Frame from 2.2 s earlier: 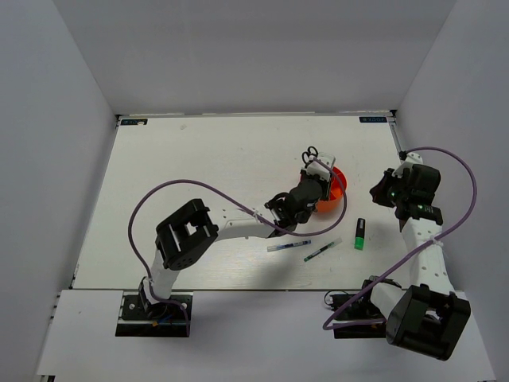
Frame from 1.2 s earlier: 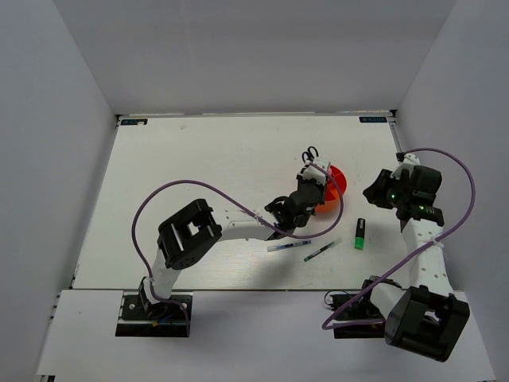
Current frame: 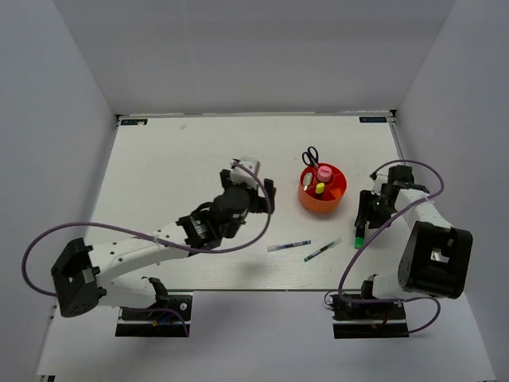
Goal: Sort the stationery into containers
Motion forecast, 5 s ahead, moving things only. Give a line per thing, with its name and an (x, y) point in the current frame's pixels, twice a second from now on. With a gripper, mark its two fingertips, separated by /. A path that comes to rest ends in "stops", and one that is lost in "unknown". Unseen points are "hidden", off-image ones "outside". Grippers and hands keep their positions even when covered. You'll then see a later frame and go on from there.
green and black highlighter: (360, 234) (361, 233) (354, 214) (340, 186) (326, 188) (326, 188) (331, 187) (332, 187) (330, 189) (329, 192) (327, 195)
robot's left gripper: (247, 182)/(274, 188) (200, 209)/(227, 211) (191, 222)/(218, 223) (197, 225)/(224, 226) (203, 223)/(229, 225) (203, 223)/(229, 225) (206, 226)/(232, 229) (207, 227)/(234, 231) (210, 229)/(236, 233) (219, 229)/(244, 236) (220, 229)/(245, 236)
robot's right gripper: (356, 224)/(368, 226) (358, 226)/(366, 226) (351, 213)/(356, 213) (337, 173)/(342, 172) (324, 180)/(328, 177) (324, 181)/(328, 178) (330, 180)/(335, 177) (330, 178)/(335, 175) (323, 183)/(333, 178) (323, 185)/(336, 178) (325, 186)/(333, 182)

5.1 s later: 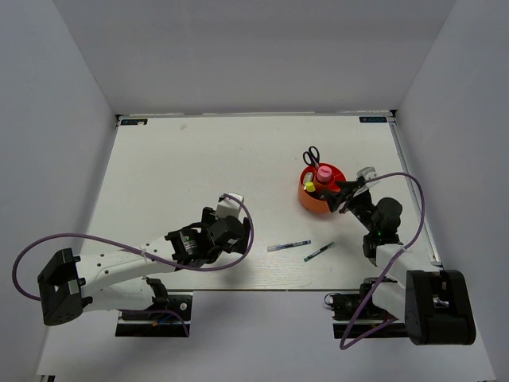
green pen: (322, 250) (322, 250) (322, 250) (322, 250) (322, 250) (322, 250) (322, 250) (323, 250) hidden hidden (338, 165)
robot's left gripper: (220, 229)/(245, 236) (231, 233)/(243, 237) (232, 234)/(249, 241) (227, 235)/(245, 243) (222, 242)/(240, 250) (219, 242)/(237, 250) (217, 243)/(235, 250) stops
robot's right gripper: (322, 187)/(335, 181) (320, 184)/(328, 177) (316, 231)/(314, 222) (316, 257)/(312, 251) (316, 258)/(312, 252) (316, 255)/(314, 252) (315, 255)/(315, 255) (310, 254)/(310, 254) (306, 224)/(306, 224) (315, 171)/(315, 171) (335, 156)/(335, 156)

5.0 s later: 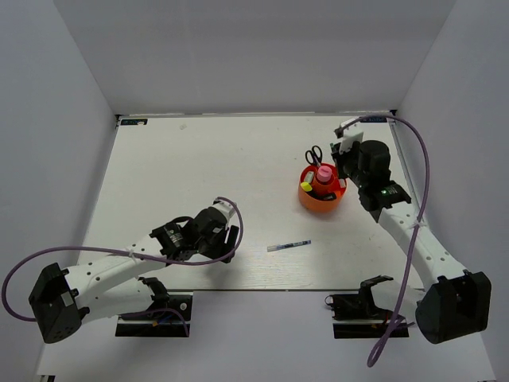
green pen: (338, 165) (343, 173) (344, 171) (341, 173) (340, 181) stops
blue pen: (289, 246) (289, 246) (289, 246) (289, 246) (289, 246) (289, 246) (289, 246) (287, 246) (304, 221) (338, 176) (349, 168)
robot's left gripper: (215, 246)/(233, 253) (216, 247)/(234, 254) (217, 248)/(235, 255) (224, 246)/(241, 256) (260, 233)/(269, 245) (297, 226)/(303, 238) (297, 238)/(301, 248) (300, 242)/(300, 242) (317, 216)/(317, 216) (345, 164)/(345, 164) (358, 153)/(358, 153)
robot's right gripper: (335, 156)/(335, 156) (344, 164)/(344, 164) (347, 161)/(347, 161) (341, 165)/(344, 165) (344, 166)/(344, 166) (356, 172)/(359, 172) (358, 178)/(362, 178) (359, 177)/(365, 178) (373, 181)/(373, 181) (388, 180)/(388, 180) (389, 182)/(389, 182)

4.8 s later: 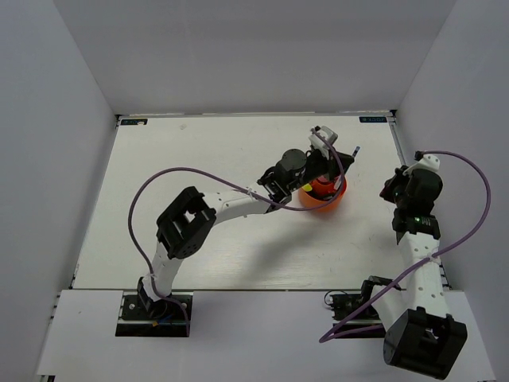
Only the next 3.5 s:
green and black highlighter: (328, 197) (328, 197) (328, 197) (328, 197) hidden hidden hidden (317, 196)
blue pen: (347, 168) (351, 169) (350, 172) (347, 174) (343, 184) (341, 186) stops
black-handled scissors: hidden (315, 159) (315, 159) (315, 159) (317, 158) (323, 158) (328, 160) (329, 160)
robot's left gripper: (353, 158)/(353, 158) (359, 157)/(359, 157) (356, 165)/(356, 165) (353, 166)/(353, 166) (350, 177)/(350, 177) (344, 176)/(353, 184) (339, 185)/(351, 199) (268, 194)/(290, 211)
robot's right gripper: (388, 181)/(388, 181) (391, 182)/(391, 182) (394, 183)/(394, 183) (396, 184)/(396, 184) (397, 184)/(397, 184) (397, 184)/(397, 184) (393, 181)/(398, 184) (373, 178)/(394, 187)

